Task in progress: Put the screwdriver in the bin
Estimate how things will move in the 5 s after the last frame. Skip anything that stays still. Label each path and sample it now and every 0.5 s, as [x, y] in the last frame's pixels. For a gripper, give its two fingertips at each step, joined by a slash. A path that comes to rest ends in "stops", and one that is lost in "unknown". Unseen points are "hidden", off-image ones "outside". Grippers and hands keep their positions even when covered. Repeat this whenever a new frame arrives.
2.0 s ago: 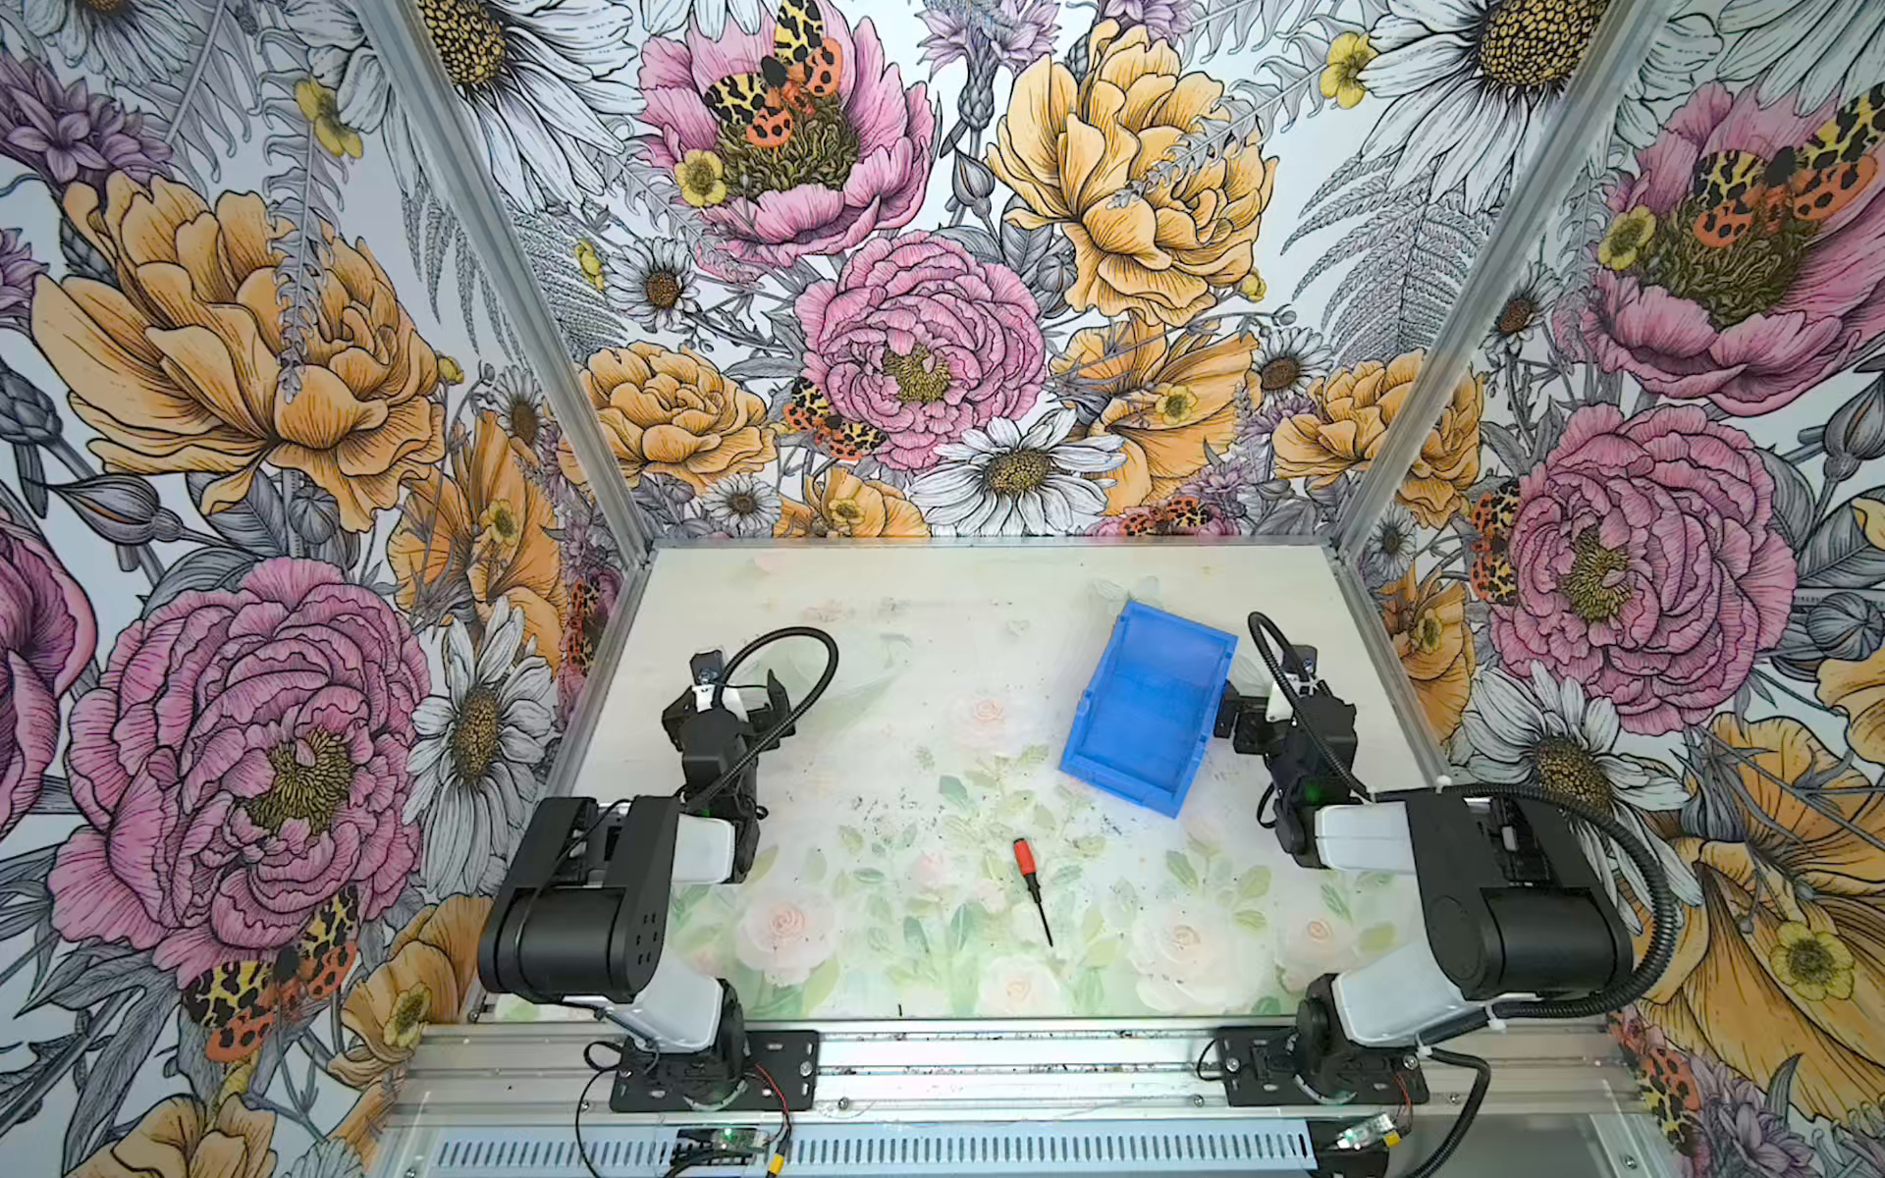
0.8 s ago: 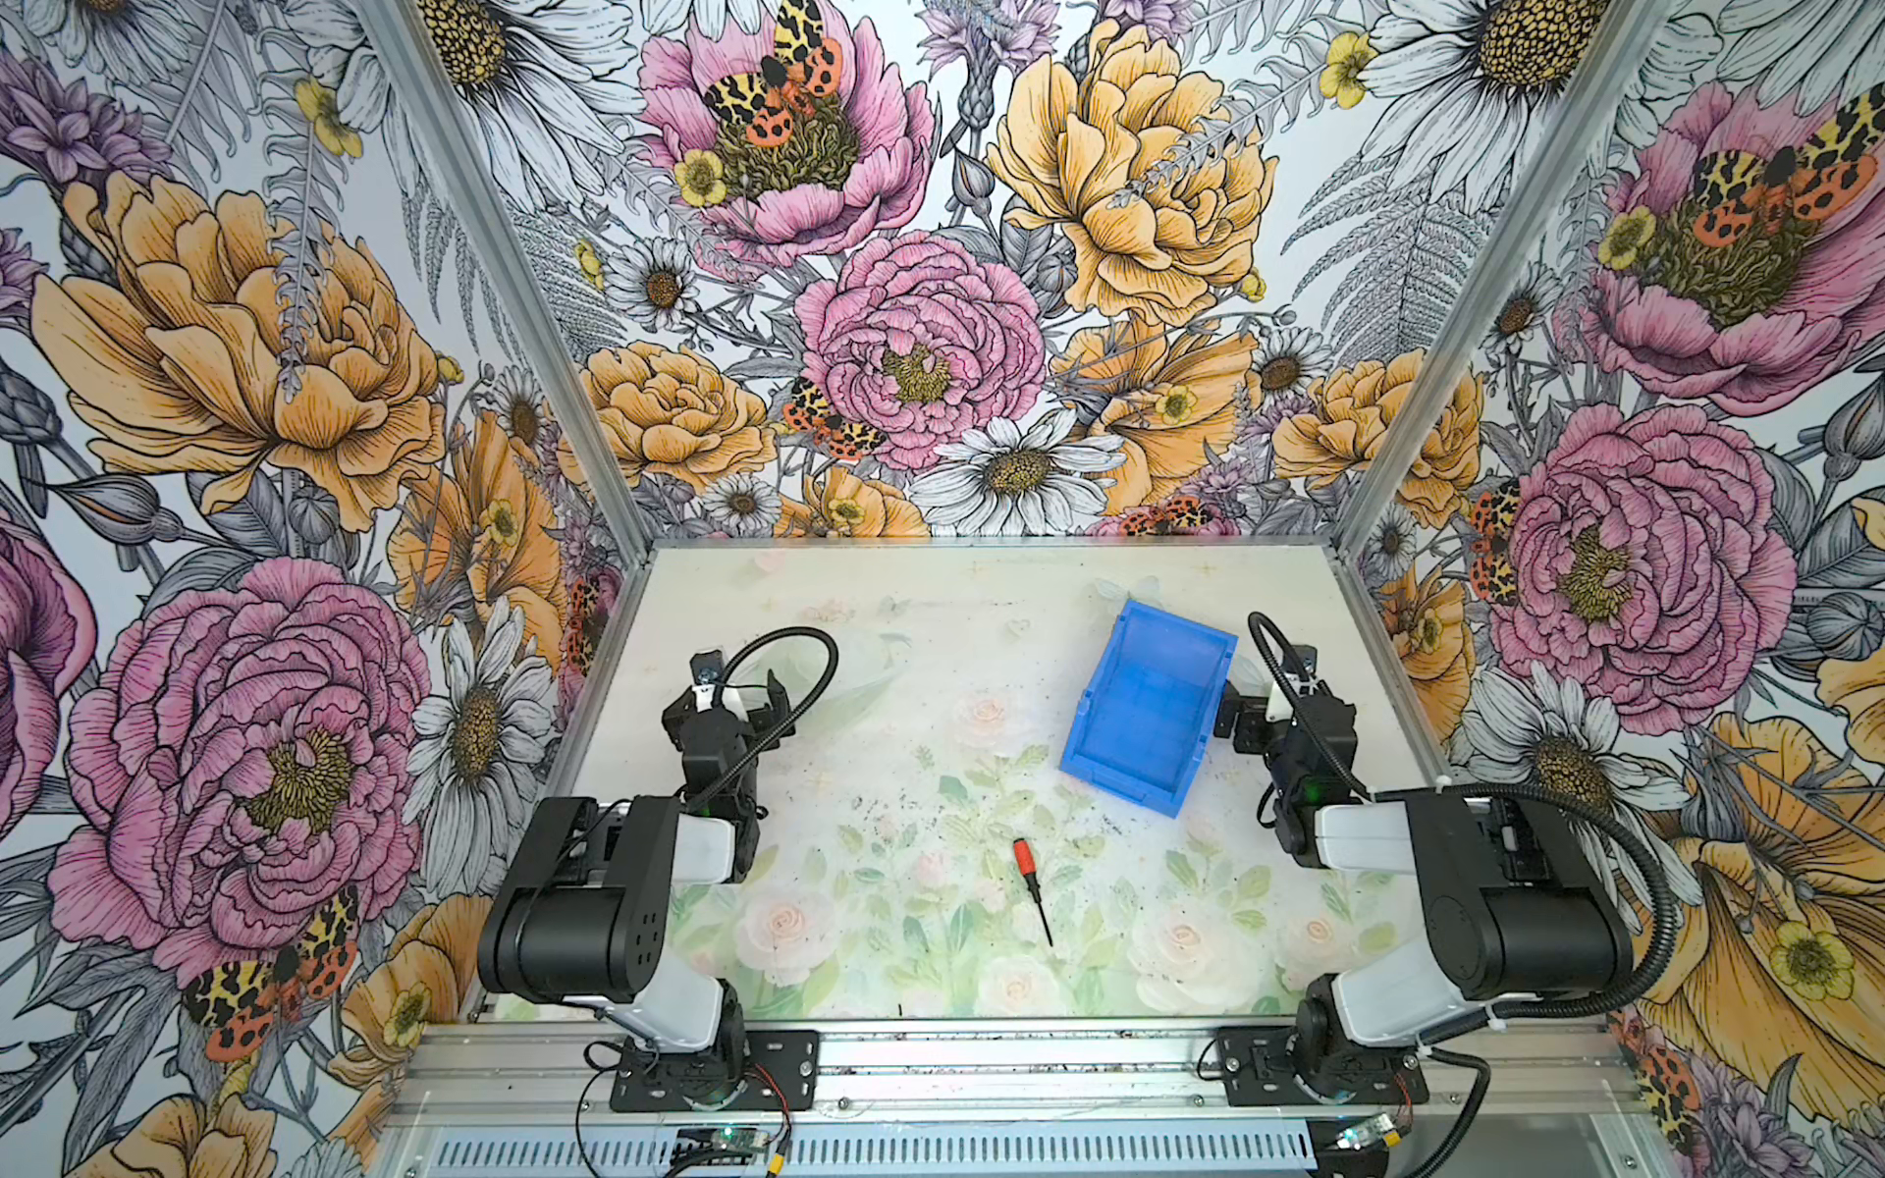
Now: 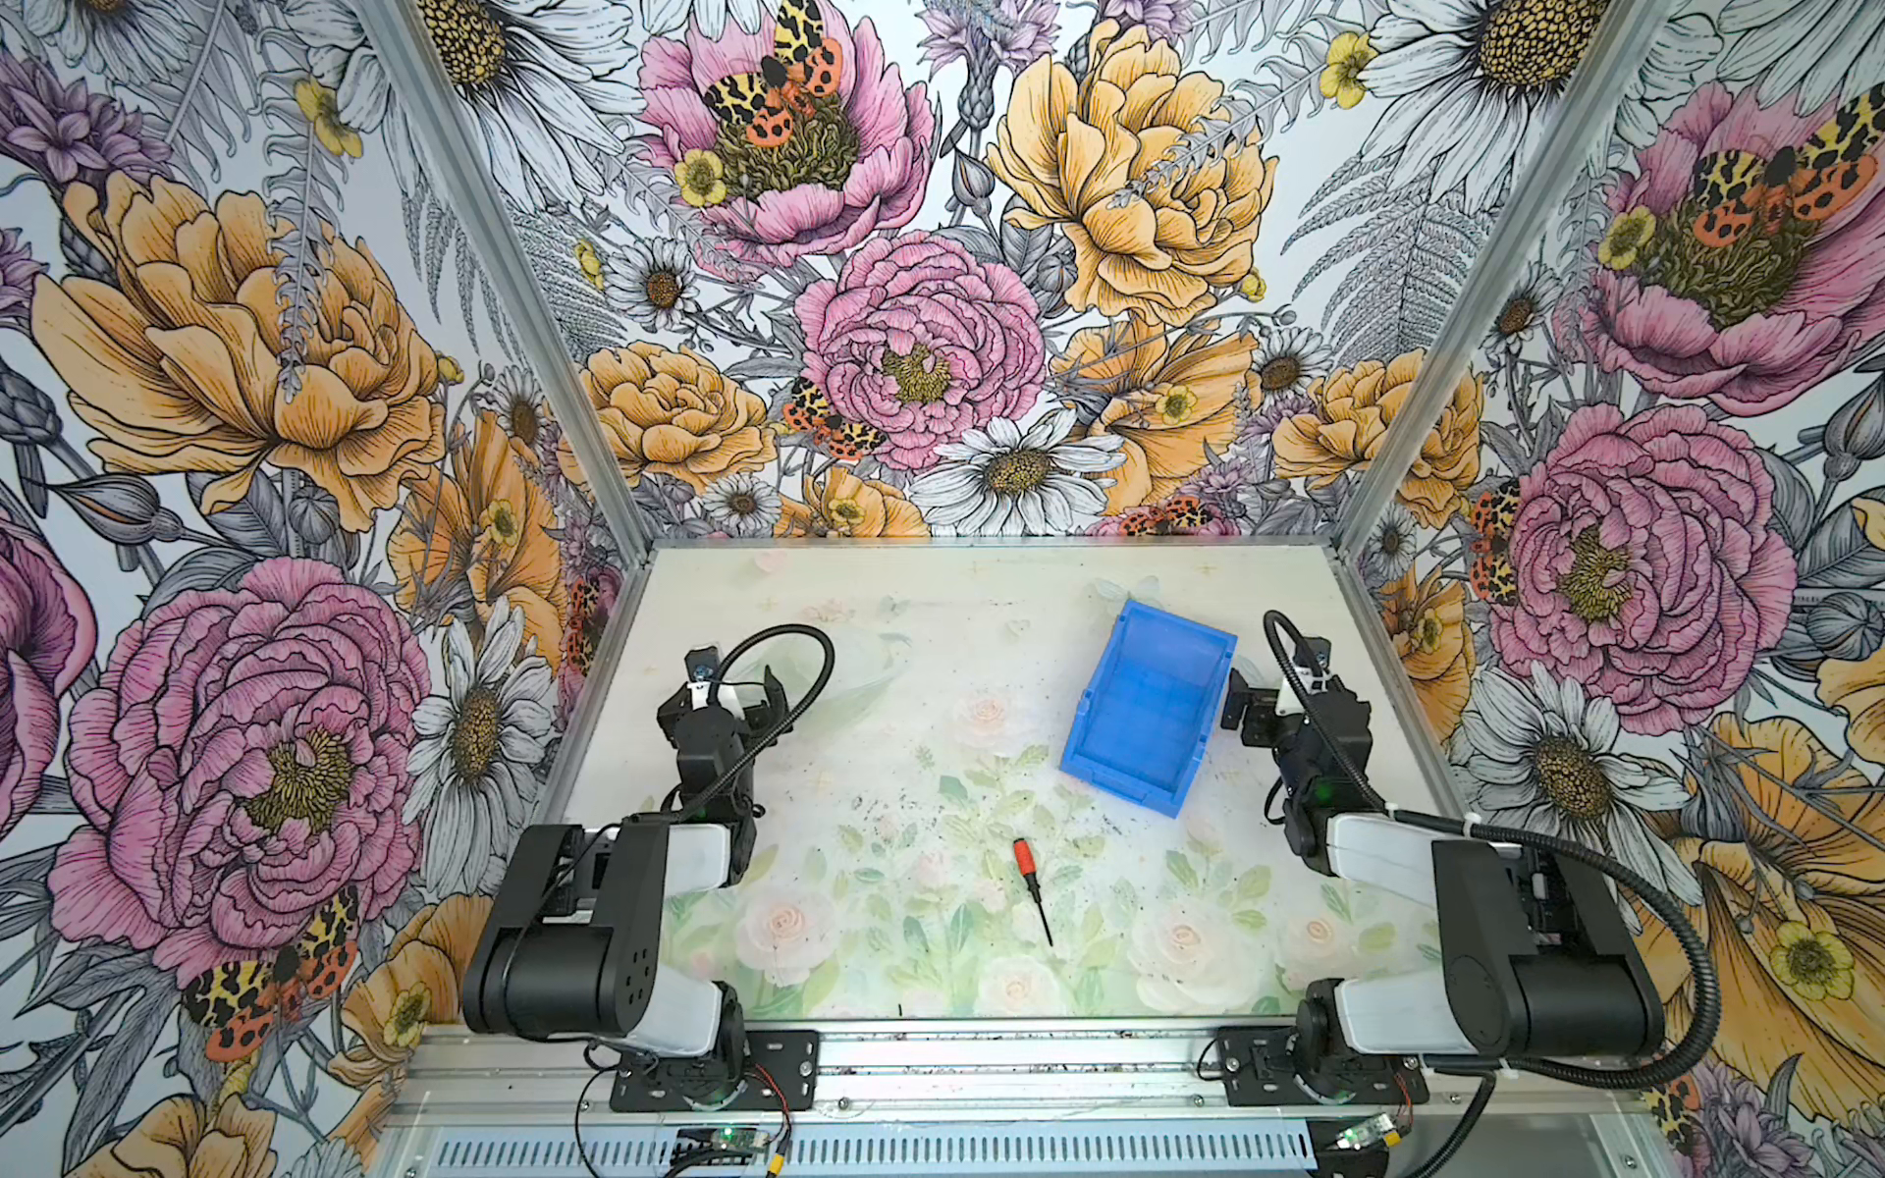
red-handled screwdriver: [1034, 889] [1034, 889] [1034, 889] [1034, 889] [1034, 889] [1034, 889] [1034, 889] [1038, 887] [1037, 858] [1086, 771] [1127, 722]
robot's left gripper: [692, 685]/[768, 671] [687, 670]/[765, 653] [751, 712]/[822, 693] [827, 723]/[900, 728] [815, 736]/[892, 742] [826, 753]/[901, 761] [831, 792]/[900, 792] [824, 796]/[895, 792] [822, 790]/[896, 791] [846, 763]/[920, 773] [872, 733]/[945, 755]
robot's right gripper: [1234, 673]/[1311, 678] [1250, 615]/[1333, 632] [1125, 667]/[1207, 658] [1016, 756]/[1086, 725] [998, 812]/[1061, 778] [996, 853]/[1045, 829] [997, 857]/[1033, 840] [1014, 862]/[1032, 854] [1018, 834]/[1029, 830] [1066, 731]/[1079, 730] [1144, 667]/[1156, 670]

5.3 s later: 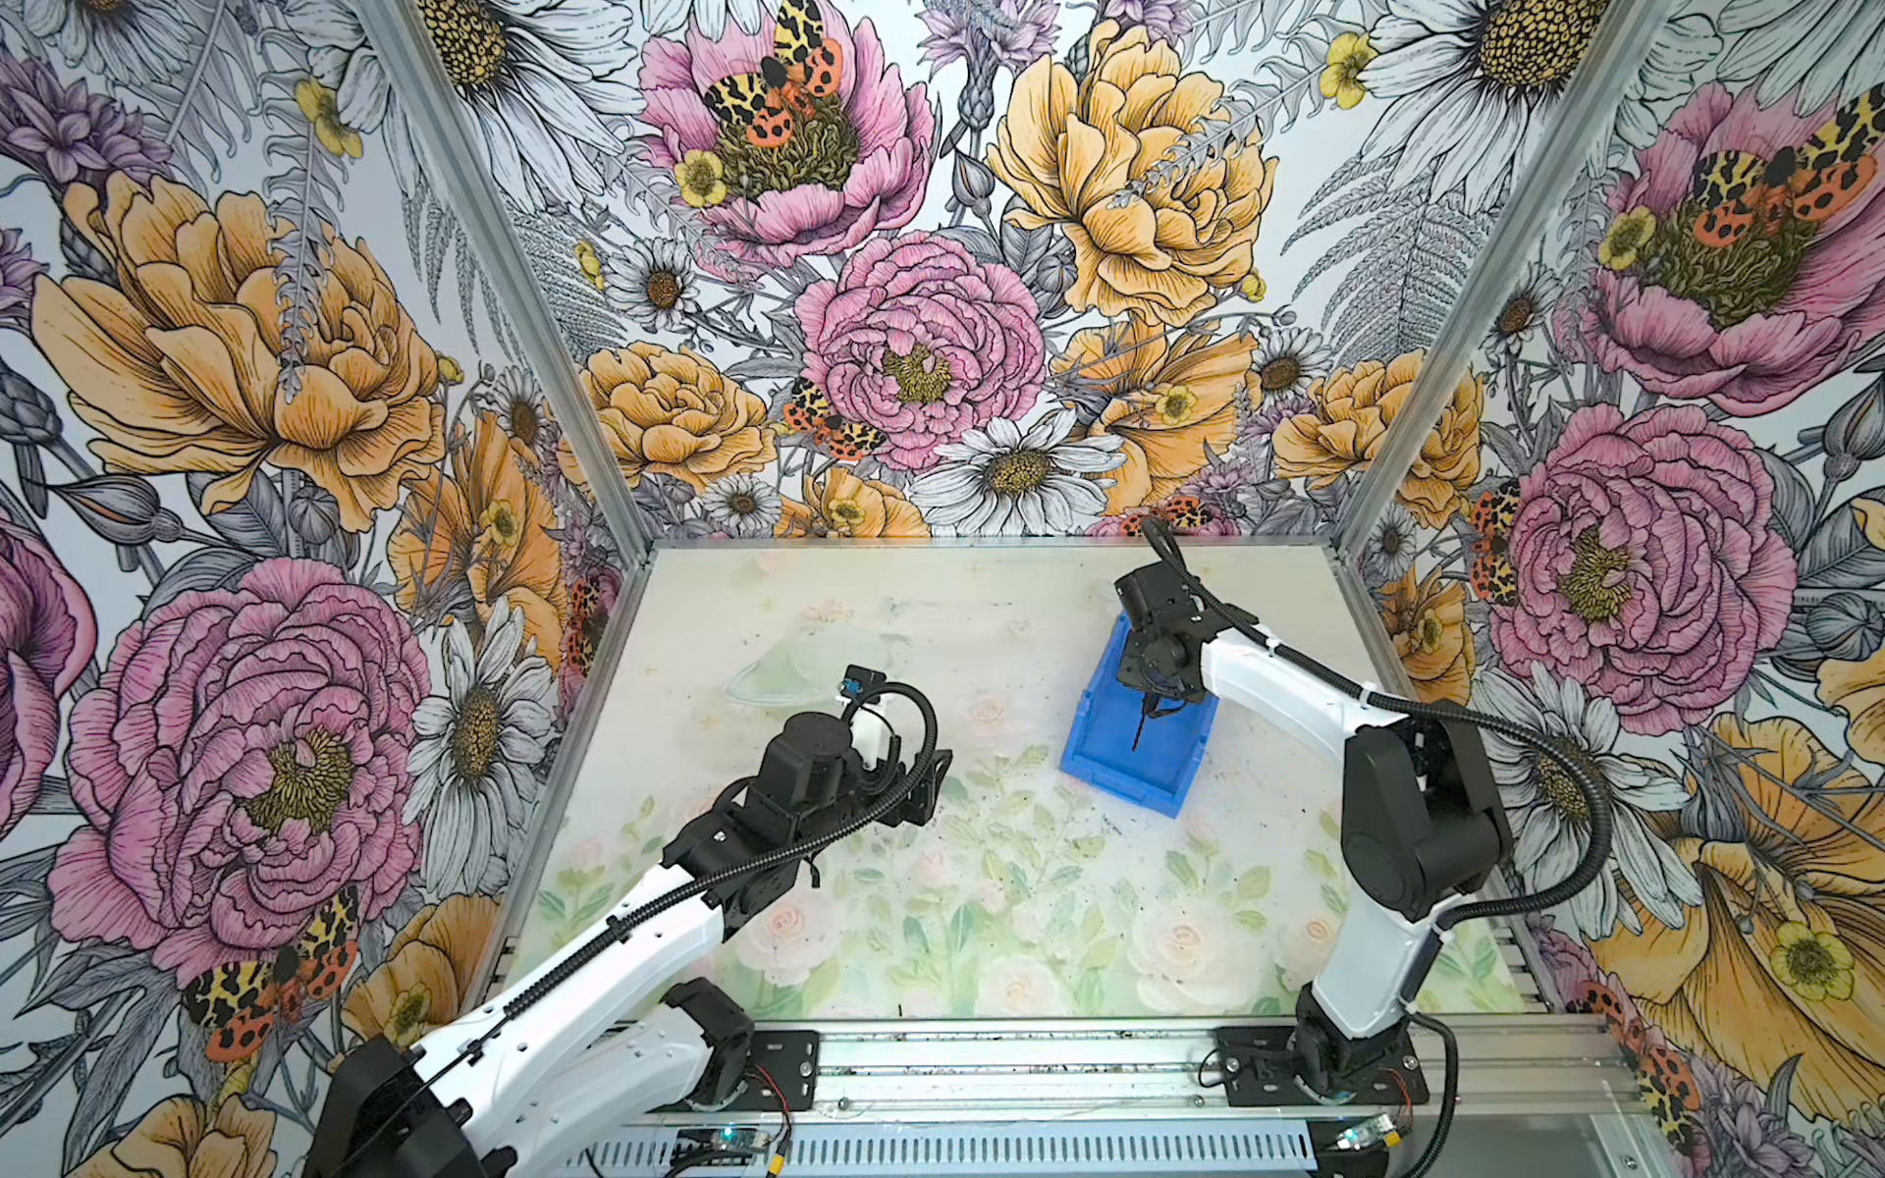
robot's left gripper: [877, 732]/[949, 756] [880, 726]/[951, 753] [880, 725]/[952, 753] [876, 725]/[949, 754] [872, 726]/[945, 755] [834, 722]/[913, 744] [785, 729]/[870, 735] [690, 754]/[777, 737] [664, 766]/[749, 743] [668, 747]/[749, 724] [683, 713]/[761, 696]
robot's right gripper: [1149, 671]/[1161, 674] [1140, 679]/[1151, 682] [1141, 692]/[1152, 696] [1136, 696]/[1155, 702] [1135, 674]/[1168, 685] [1142, 655]/[1206, 671] [1229, 686]/[1318, 710] [1289, 740]/[1379, 769] [1270, 755]/[1356, 772] [1254, 731]/[1336, 742] [1232, 715]/[1309, 720]

